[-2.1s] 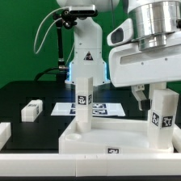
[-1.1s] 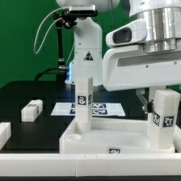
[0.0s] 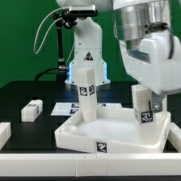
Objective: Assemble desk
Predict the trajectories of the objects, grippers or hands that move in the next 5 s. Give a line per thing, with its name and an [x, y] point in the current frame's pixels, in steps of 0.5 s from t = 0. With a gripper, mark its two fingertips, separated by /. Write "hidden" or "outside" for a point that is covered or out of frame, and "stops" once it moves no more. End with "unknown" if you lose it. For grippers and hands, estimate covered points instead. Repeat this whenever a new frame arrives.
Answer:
white square tabletop: [116, 130] [117, 130] [115, 131] [115, 131] [115, 131] [115, 131] [117, 129] [120, 134] [138, 135] [141, 136] [140, 137]
white table leg: [145, 114] [144, 113] [139, 109] [139, 109] [139, 109] [140, 109] [126, 115] [118, 117] [119, 120] [118, 120] [116, 119]
white table leg: [87, 90] [89, 90] [88, 92] [88, 92] [88, 92] [88, 92] [97, 87] [117, 93] [146, 92] [152, 94] [151, 96]
white table leg: [158, 92] [159, 93] [155, 93] [155, 93] [155, 93] [155, 93] [156, 96] [161, 111] [173, 118] stops
gripper: [150, 105]/[156, 110] [153, 104]/[153, 110] [148, 101]/[154, 110] [145, 96]/[169, 103] [129, 93]/[162, 95] [133, 92]/[154, 93] [128, 96]/[139, 99] [125, 100]/[132, 104] [132, 105]/[132, 110] [133, 105]/[128, 110] [130, 87]/[125, 94]

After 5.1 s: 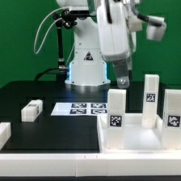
gripper: [127, 81]/[125, 86] [114, 81]/[129, 83] [94, 80]/[116, 80] [94, 81]/[116, 81] [52, 81]/[75, 81] [47, 82]/[76, 80] [14, 101]/[41, 101] [15, 104]/[41, 103] [19, 106]/[42, 104] [15, 108]/[38, 107] [15, 109]/[37, 109]

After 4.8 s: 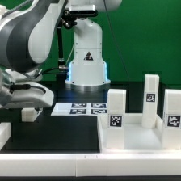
white table leg: [151, 97] [151, 97] [151, 97] [151, 97] [151, 97] [151, 97] [151, 97] [151, 97] [151, 97] [151, 97] [146, 96]
white table leg: [32, 111] [32, 111] [31, 110] [30, 109] [38, 87] [66, 63] [76, 63] [90, 73] [104, 83] [111, 87] [105, 90]
gripper: [14, 109]/[37, 109] [17, 112]/[37, 113] [22, 112]/[31, 113] [22, 111]/[31, 112] [33, 82]/[44, 81] [57, 62]/[70, 62] [70, 55]/[83, 54] [86, 63]/[99, 63] [103, 74]/[116, 73] [105, 76]/[117, 76] [99, 80]/[112, 80]

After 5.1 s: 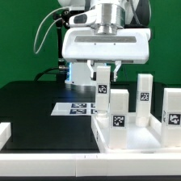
white square tabletop: [137, 135] [139, 137] [138, 136] [138, 136] [138, 136] [138, 136] [138, 136] [139, 136] [140, 137] stops
white table leg: [144, 96] [149, 96] [146, 96] [146, 96] [146, 96] [146, 96] [146, 96] [149, 96] [151, 97] stops
white table leg: [103, 90] [107, 95] [105, 95] [105, 95] [105, 95] [105, 95] [105, 95] [106, 95] [107, 95] [109, 96] [109, 96]
gripper: [98, 80]/[110, 80] [102, 85]/[115, 85] [97, 85]/[116, 86] [92, 85]/[120, 87] [91, 76]/[119, 76] [88, 77]/[117, 77] [94, 82]/[122, 81] [101, 82]/[116, 82] [102, 82]/[112, 83] [105, 82]/[107, 84] [105, 83]/[108, 85]

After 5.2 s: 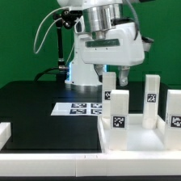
gripper: [105, 82]/[117, 85] [102, 83]/[124, 84] [100, 84]/[128, 82] [105, 83]/[117, 84] [110, 83]/[113, 85] [108, 83]/[116, 86] [102, 84]/[124, 85] [95, 86]/[124, 85] [102, 86]/[114, 86] [104, 86]/[108, 87] [109, 86]/[108, 89]

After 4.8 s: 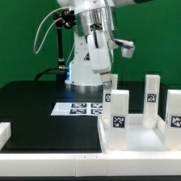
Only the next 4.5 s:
gripper: [108, 86]/[108, 88] [103, 86]/[113, 89] [98, 87]/[118, 88] [103, 88]/[121, 87] [105, 88]/[115, 89] [112, 86]/[112, 89] [112, 86]/[115, 90] [107, 86]/[124, 89] [94, 84]/[121, 84] [102, 84]/[112, 85]

